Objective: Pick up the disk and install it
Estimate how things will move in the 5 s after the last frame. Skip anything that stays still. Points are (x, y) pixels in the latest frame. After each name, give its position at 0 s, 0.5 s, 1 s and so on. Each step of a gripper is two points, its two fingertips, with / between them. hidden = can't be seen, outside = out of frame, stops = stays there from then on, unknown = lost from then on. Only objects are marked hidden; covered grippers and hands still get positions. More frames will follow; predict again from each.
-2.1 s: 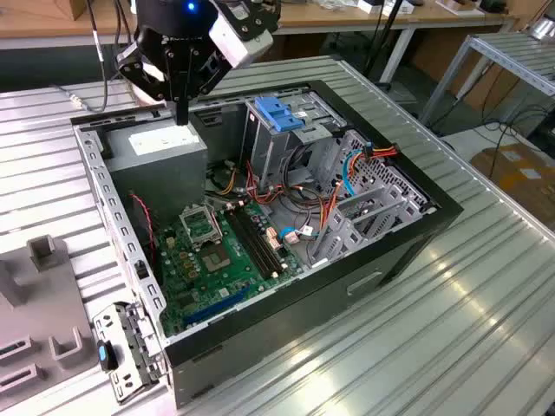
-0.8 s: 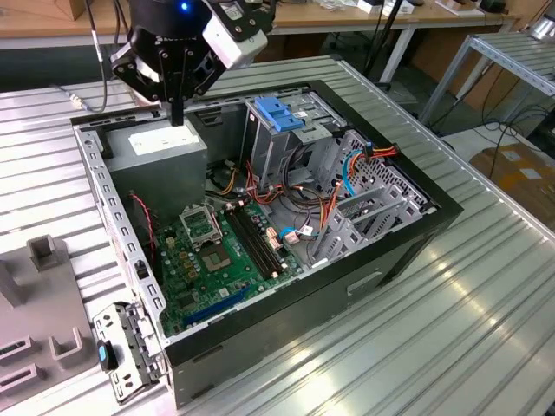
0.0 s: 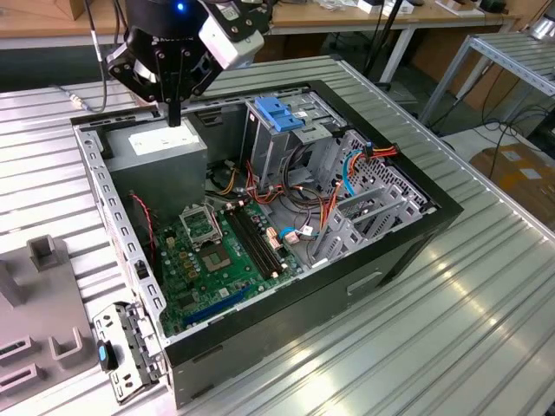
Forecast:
gripper: (177, 127)/(177, 127) (176, 127)/(176, 127) (174, 128)/(174, 128) (173, 128)/(173, 128) (173, 128)/(172, 128) (172, 129)/(171, 129) (171, 129)/(170, 129) (170, 129)/(169, 129) (166, 130)/(166, 130) stops

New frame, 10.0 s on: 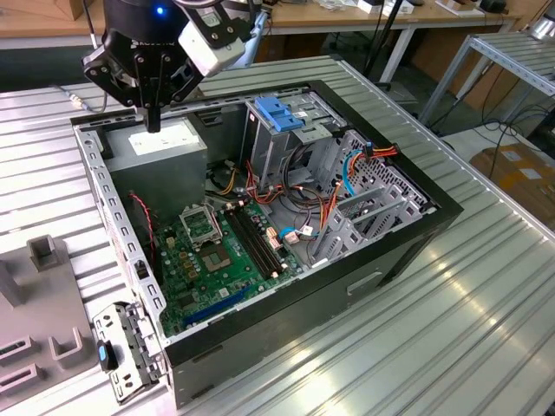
gripper: (157, 133)/(157, 133) (156, 133)/(156, 134) (156, 134)/(156, 134) (156, 134)/(156, 134) (150, 135)/(149, 135) (140, 137)/(140, 137) (129, 139)/(129, 139) (118, 142)/(117, 142) (109, 144)/(108, 144) (101, 146)/(101, 146) (94, 147)/(94, 147)

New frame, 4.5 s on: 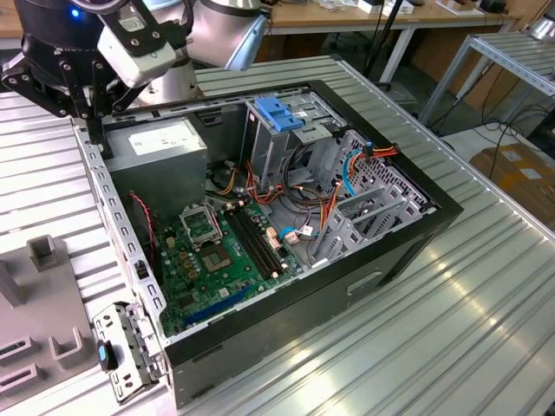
gripper: (101, 146)/(101, 146) (94, 147)/(94, 147) (85, 149)/(84, 149) (76, 152)/(75, 152) (67, 154)/(66, 154) (59, 156)/(58, 156) (47, 158)/(46, 158) (40, 160)/(39, 160) (29, 163)/(28, 163) (23, 164)/(22, 164) (9, 167)/(8, 167)

